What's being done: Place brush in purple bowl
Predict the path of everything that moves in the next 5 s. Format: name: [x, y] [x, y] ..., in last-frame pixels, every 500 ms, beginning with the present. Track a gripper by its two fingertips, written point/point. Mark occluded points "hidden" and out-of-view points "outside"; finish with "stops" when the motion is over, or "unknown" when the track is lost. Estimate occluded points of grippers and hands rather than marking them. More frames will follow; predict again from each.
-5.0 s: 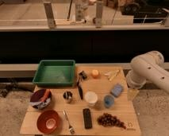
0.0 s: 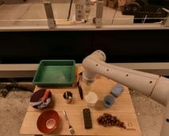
robot's right gripper: [86, 92]/[84, 76] [84, 93]/[83, 77] [82, 93]/[82, 77] [81, 94]/[82, 79] [80, 95]/[82, 80] [79, 95]/[82, 80] [79, 95]/[82, 81] [79, 95]/[81, 82] [79, 91]/[80, 85] [79, 86]/[80, 85] [79, 87]/[80, 82]

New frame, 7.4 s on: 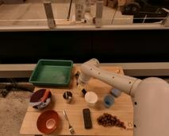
black-handled brush: [80, 84] [80, 84] [80, 83] [79, 84] [79, 83] [82, 79] [82, 74] [75, 70] [65, 71] [60, 75] [55, 80]
robot's right gripper: [78, 91]/[82, 78] [79, 92]/[82, 79] [80, 91]/[82, 83] [81, 87]/[81, 86] [82, 83]/[82, 82] [84, 79]/[85, 78] [84, 75]/[84, 74] [79, 72]/[79, 71] [71, 74]/[71, 73] [67, 76]/[67, 75] [63, 79]/[63, 78]

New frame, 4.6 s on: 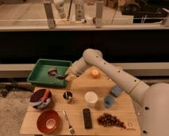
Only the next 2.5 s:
black-handled brush: [59, 75] [54, 81] [49, 87] [46, 91] [45, 94] [44, 97]
robot's right gripper: [66, 77]/[66, 76] [62, 80]/[62, 79] [59, 85]/[59, 84] [56, 90]/[56, 89] [55, 93]/[55, 92] [56, 97]/[53, 91]

